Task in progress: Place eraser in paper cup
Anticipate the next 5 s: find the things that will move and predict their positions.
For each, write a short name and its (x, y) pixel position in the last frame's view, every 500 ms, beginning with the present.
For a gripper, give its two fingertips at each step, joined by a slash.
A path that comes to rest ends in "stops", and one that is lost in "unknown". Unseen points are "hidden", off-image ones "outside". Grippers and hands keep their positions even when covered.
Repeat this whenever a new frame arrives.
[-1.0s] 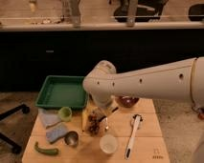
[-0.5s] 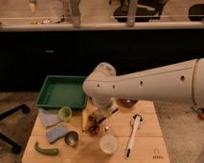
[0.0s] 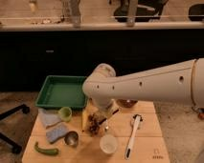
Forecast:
small eraser: (107, 115) (108, 121) hidden hidden hidden hidden hidden hidden hidden hidden hidden
robot gripper: (105, 115)/(109, 117) (105, 120)/(109, 122) (104, 127)/(108, 129) (103, 134)/(107, 136) (103, 140)/(107, 142) (103, 142)/(107, 144) (104, 144)/(108, 146) (104, 146)/(108, 148) (105, 146)/(109, 148) (105, 146)/(109, 148) (101, 146)/(111, 150)

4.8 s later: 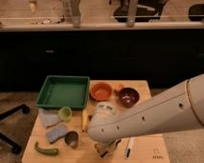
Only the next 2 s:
robot gripper: (103, 146)/(110, 149) (98, 146)/(113, 151) (96, 146)/(114, 152) stops

